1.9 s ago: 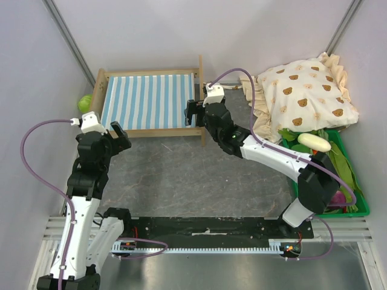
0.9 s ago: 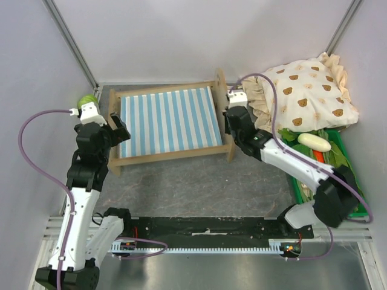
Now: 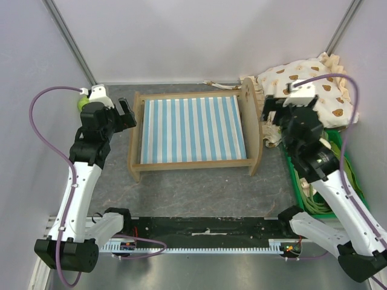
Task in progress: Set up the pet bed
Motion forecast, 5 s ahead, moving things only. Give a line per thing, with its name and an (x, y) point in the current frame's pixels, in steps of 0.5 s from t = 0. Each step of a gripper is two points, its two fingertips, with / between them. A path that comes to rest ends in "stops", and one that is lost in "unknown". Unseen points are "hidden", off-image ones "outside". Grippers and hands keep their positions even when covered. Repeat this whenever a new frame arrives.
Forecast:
large cream bear-print cushion with ruffles and ties: (302, 97) (302, 97) (301, 97) (300, 89) (304, 70) (277, 52) (217, 64) (202, 120) (206, 136) stops
robot's left gripper: (111, 118)/(133, 113) (114, 115)/(135, 111) (117, 116)/(138, 112) (119, 116)/(140, 112) (119, 117)/(140, 113) (118, 117)/(139, 113) (115, 117)/(135, 109) (102, 116)/(123, 107) (134, 133)/(151, 128) (155, 142)/(170, 138) (163, 132)/(163, 132)
robot's right gripper: (267, 100)/(293, 100) (321, 101)/(338, 114) (313, 105)/(327, 118) (312, 106)/(312, 106) (327, 35)/(327, 35) outside outside (210, 85)/(210, 85) (222, 101)/(222, 101) stops

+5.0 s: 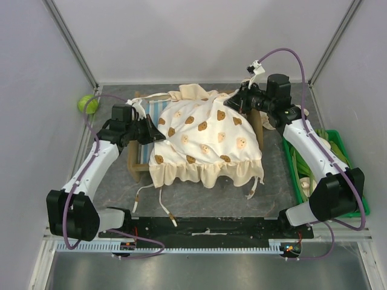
wooden pet bed with blue striped base: (196, 130) (196, 130) (196, 130) (196, 130) (196, 130) (196, 130) (202, 127) (205, 126) stops
large cream bear-print cushion with ruffles and ties: (206, 136) (197, 117) (194, 113) (195, 121) (195, 126) (195, 126) (201, 122) (204, 120) stops
robot's left gripper: (164, 137)/(164, 137) (150, 94)/(150, 94) (155, 130)/(155, 130) (152, 128)/(152, 128) (143, 133)/(156, 131) (121, 129)/(142, 125) (123, 136)/(143, 131) (129, 143)/(148, 137) (122, 143)/(140, 134) (119, 149)/(136, 140) (124, 152)/(141, 145)
robot's right gripper: (225, 103)/(225, 103) (222, 68)/(222, 68) (221, 101)/(221, 101) (221, 94)/(221, 94) (219, 91)/(232, 84) (247, 93)/(266, 89) (262, 103)/(262, 103) (250, 91)/(266, 88) (191, 135)/(202, 128) (161, 160)/(172, 152) (166, 152)/(166, 152)

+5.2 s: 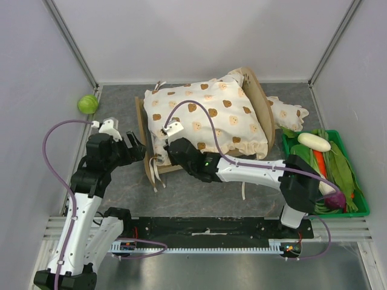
robot's left gripper: (129, 152)/(146, 147) (145, 149)/(159, 150) (159, 149)/(167, 149) (166, 151)/(175, 152) (164, 150)/(175, 152) (168, 156)/(177, 159) (170, 157)/(170, 157) (162, 149)/(162, 149) (161, 137)/(161, 137) (174, 165)/(176, 166) (162, 154)/(173, 159)
robot's right gripper: (170, 147)/(170, 147) (185, 132)/(185, 132) stops

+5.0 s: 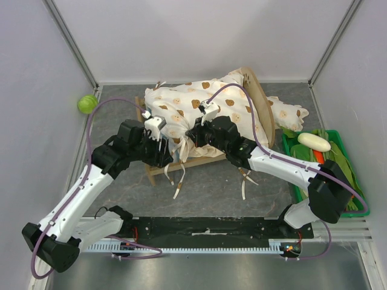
large cream bear-print cushion with ruffles and ties: (209, 117) (209, 117) (209, 117) (209, 117) (209, 117) (209, 117) (207, 118) (203, 119) (200, 119) stops
robot's left gripper: (162, 155)/(173, 160) (164, 153)/(173, 156) (172, 158)/(172, 158) (159, 130)/(159, 130) (149, 124)/(149, 124) (152, 151)/(152, 151) (143, 152)/(157, 155) (124, 149)/(142, 149) (123, 151)/(140, 150) (134, 157)/(151, 156) (135, 155)/(151, 153)
robot's right gripper: (188, 132)/(188, 132) (188, 132)/(188, 132) (188, 132)/(188, 132) (187, 132)/(187, 132) (185, 132)/(185, 132) (183, 134)/(183, 134) (175, 141)/(175, 141) (163, 133)/(163, 133) (158, 145)/(158, 145) (156, 148)/(159, 146) (161, 148)/(165, 145)

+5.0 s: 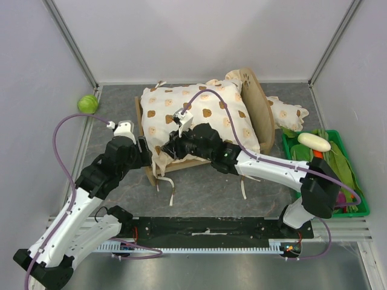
wooden pet bed with blue striped base: (205, 126) (205, 126) (203, 122) (203, 120) stops
robot's left gripper: (135, 155)/(151, 153) (138, 161)/(154, 158) (144, 154)/(144, 154) (137, 149)/(150, 145) (132, 160)/(147, 153) (151, 188)/(161, 185) (152, 185)/(162, 181) (154, 184)/(161, 181) (157, 180)/(158, 180) (165, 182)/(165, 182) (164, 190)/(164, 190)
robot's right gripper: (161, 148)/(165, 145) (161, 163)/(163, 161) (159, 152)/(160, 151) (162, 148)/(168, 143) (179, 164)/(185, 158) (191, 174)/(197, 168) (193, 176)/(199, 171) (192, 177)/(198, 172) (192, 177)/(197, 172) (192, 186)/(197, 181) (180, 197)/(188, 190)

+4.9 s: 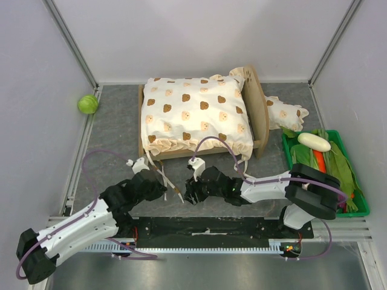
robot's left gripper: (166, 188)/(166, 188) (161, 194)/(161, 194) (161, 197)/(161, 197) (158, 198)/(158, 198) (160, 197)/(160, 197) (158, 198)/(158, 198) (156, 195)/(156, 195) (156, 194)/(156, 194) (155, 192)/(155, 192) (149, 180)/(149, 180) (150, 168)/(150, 168)
robot's right gripper: (184, 197)/(191, 190) (173, 195)/(178, 191) (176, 195)/(176, 195) (177, 193)/(177, 193) (149, 171)/(149, 171) (151, 183)/(155, 178) (160, 168)/(166, 163) (152, 167)/(159, 161) (153, 160)/(153, 160) (156, 164)/(156, 164) (158, 170)/(158, 170)

